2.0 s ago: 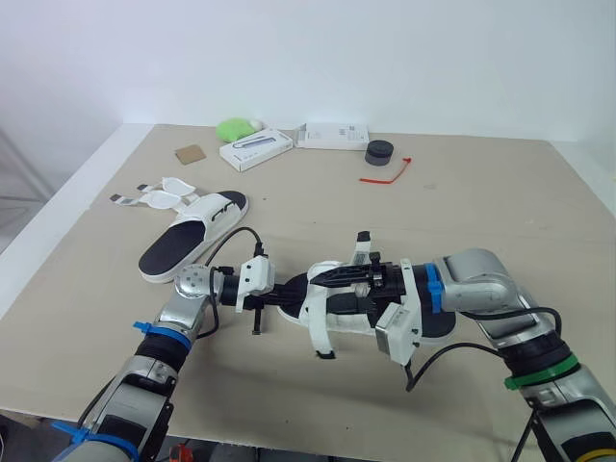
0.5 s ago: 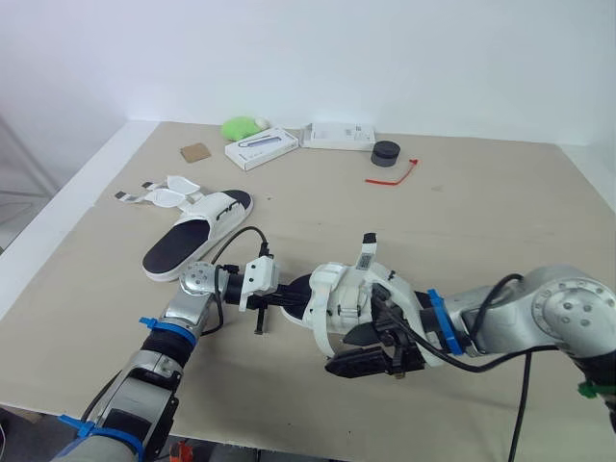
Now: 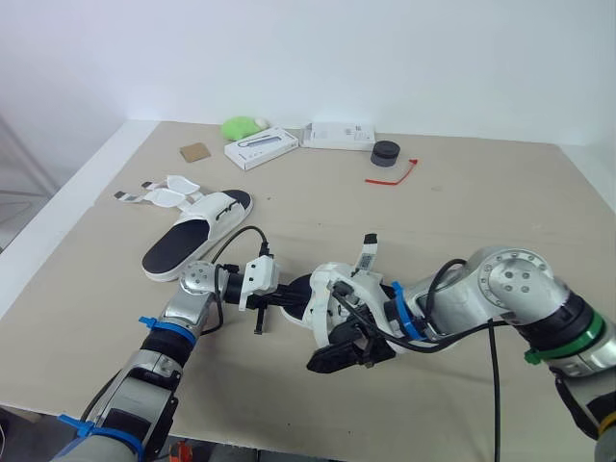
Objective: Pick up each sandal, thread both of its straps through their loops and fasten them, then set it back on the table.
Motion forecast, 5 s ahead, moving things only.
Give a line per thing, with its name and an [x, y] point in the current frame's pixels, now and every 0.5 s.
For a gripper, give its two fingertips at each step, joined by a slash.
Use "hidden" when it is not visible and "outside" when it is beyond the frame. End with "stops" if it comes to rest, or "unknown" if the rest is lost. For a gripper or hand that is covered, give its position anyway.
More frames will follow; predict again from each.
right gripper: [307, 367]/[328, 338] [318, 351]/[323, 345] [299, 278]/[304, 274] [310, 288]/[314, 284] [312, 293]/[316, 289] [311, 302]/[315, 297] [305, 298]/[309, 294] [310, 301]/[314, 296] [309, 303]/[313, 298] [310, 317]/[314, 311] [310, 311]/[314, 305]

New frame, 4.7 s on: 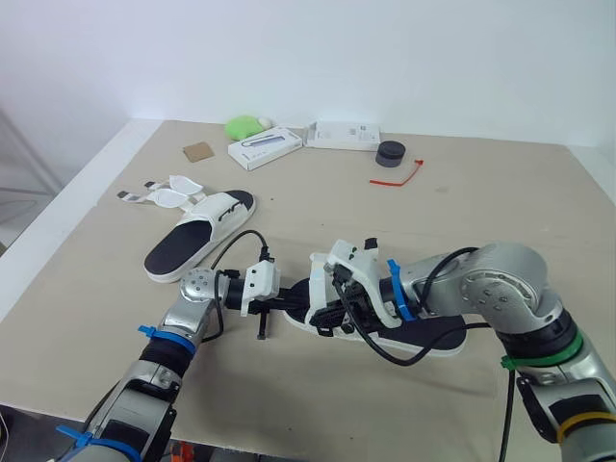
right gripper: [310, 322]/[314, 317] [310, 303]/[314, 297] [309, 306]/[313, 300] [308, 314]/[313, 309] [307, 322]/[312, 317] [321, 335]/[325, 317] [325, 324]/[328, 303] [308, 277]/[312, 272] [316, 295]/[320, 290] [313, 313]/[319, 305] [300, 321]/[309, 309]

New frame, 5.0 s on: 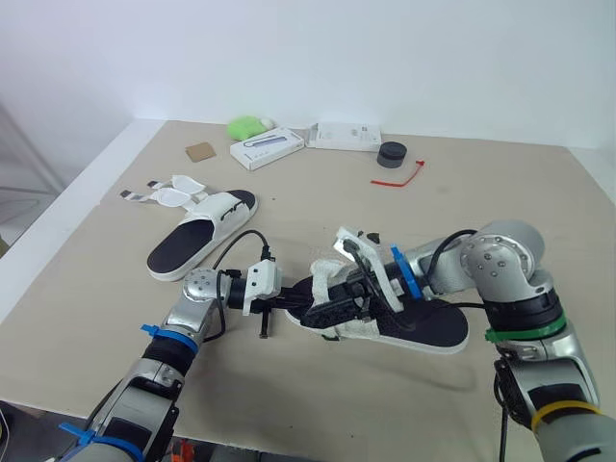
white and black strap sandal: [373, 310] [373, 310] [373, 309] [373, 308] [371, 303] [366, 292] [364, 285] stops
right gripper: [300, 321]/[309, 309] [335, 306]/[344, 283] [336, 326]/[348, 297] [329, 354]/[343, 321] [323, 364]/[342, 331] [320, 346]/[346, 320] [317, 336]/[342, 317] [313, 335]/[326, 324] [308, 324]/[314, 318] [302, 298]/[308, 293] [297, 273]/[302, 269]

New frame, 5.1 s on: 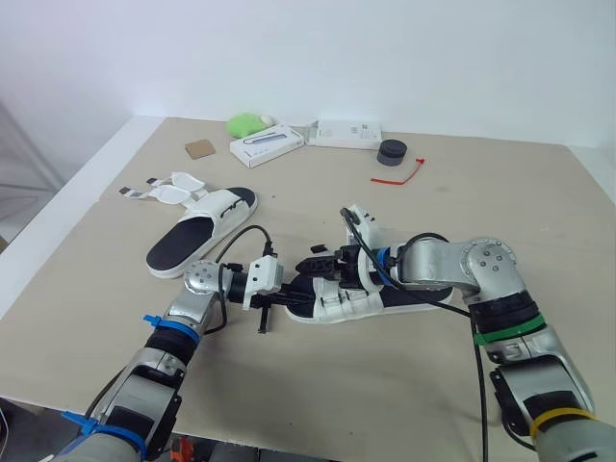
white and black strap sandal: [366, 285] [367, 283] [368, 281] [365, 276] [365, 276] [396, 269] [512, 241] stops
white and black strap sandal: [197, 229] [199, 226] [200, 223] [193, 216] stops
left gripper: [317, 301]/[317, 296] [317, 298]/[317, 293] [318, 294]/[318, 289] [295, 269]/[292, 265] [277, 273]/[273, 269] [266, 280]/[262, 278] [283, 270]/[279, 268] [313, 265]/[308, 261] [259, 241]/[252, 238] [205, 218]/[195, 216] [219, 215]/[197, 207]
right gripper: [295, 268]/[301, 264] [318, 259]/[326, 252] [341, 251]/[351, 241] [391, 289]/[402, 271] [374, 295]/[387, 276] [374, 274]/[389, 259] [484, 214]/[498, 202] [472, 222]/[490, 206] [411, 238]/[429, 219] [349, 255]/[369, 232] [349, 254]/[369, 231]

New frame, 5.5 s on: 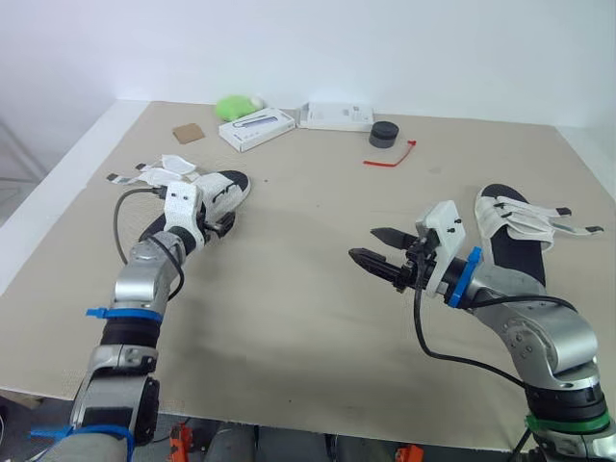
white and black strap sandal: [193, 213] [201, 209] [252, 241] [296, 267] [307, 270] [305, 274] [305, 275] [304, 276] [309, 276] [316, 277] [311, 280]
left gripper: [234, 213]/[199, 199] [232, 202]/[214, 194] [272, 250]/[264, 241] [311, 288]/[307, 277] [323, 290]/[319, 280] [323, 295]/[320, 284] [323, 296]/[320, 286] [323, 297]/[319, 286] [327, 297]/[323, 286] [334, 297]/[330, 286] [331, 300]/[327, 289]
right gripper: [348, 252]/[370, 231] [349, 250]/[371, 229] [368, 259]/[385, 237] [383, 258]/[397, 239] [382, 247]/[393, 232] [375, 259]/[381, 247] [366, 277]/[369, 270] [349, 282]/[351, 277] [345, 284]/[346, 278] [352, 286]/[353, 280] [348, 290]/[349, 284]

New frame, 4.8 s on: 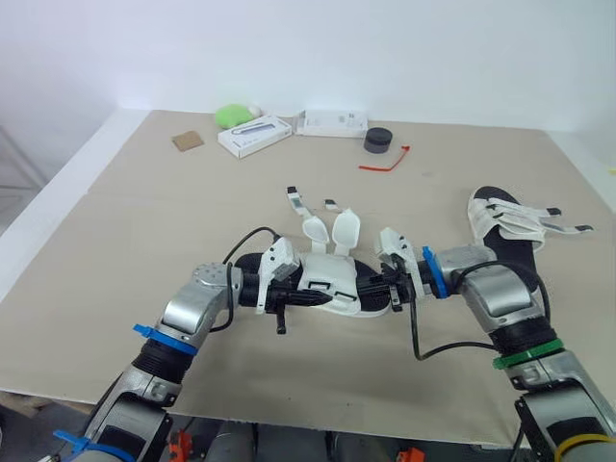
white and black strap sandal: [507, 241] [500, 242] [497, 241] [493, 240] [493, 240] [493, 240] [492, 239] [490, 239] [488, 237] [483, 236] [476, 232]
white and black strap sandal: [314, 279] [308, 282] [306, 280] [304, 279] [303, 279] [303, 279] [302, 279] [301, 280] [299, 281] [295, 283] [291, 282]
left gripper: [333, 298]/[329, 288] [328, 302]/[324, 291] [311, 309]/[298, 279] [277, 246]/[269, 244] [298, 213]/[280, 228] [308, 206]/[294, 219] [304, 217]/[298, 221] [316, 260]/[313, 258] [323, 294]/[322, 290] [312, 294]/[310, 303] [269, 340]/[265, 293]
right gripper: [350, 289]/[351, 283] [346, 291]/[346, 285] [344, 290]/[345, 284] [342, 288]/[343, 282] [341, 289]/[342, 283] [341, 289]/[342, 283] [341, 289]/[342, 283] [340, 289]/[341, 283] [338, 288]/[339, 283] [334, 287]/[335, 281] [329, 286]/[330, 280]

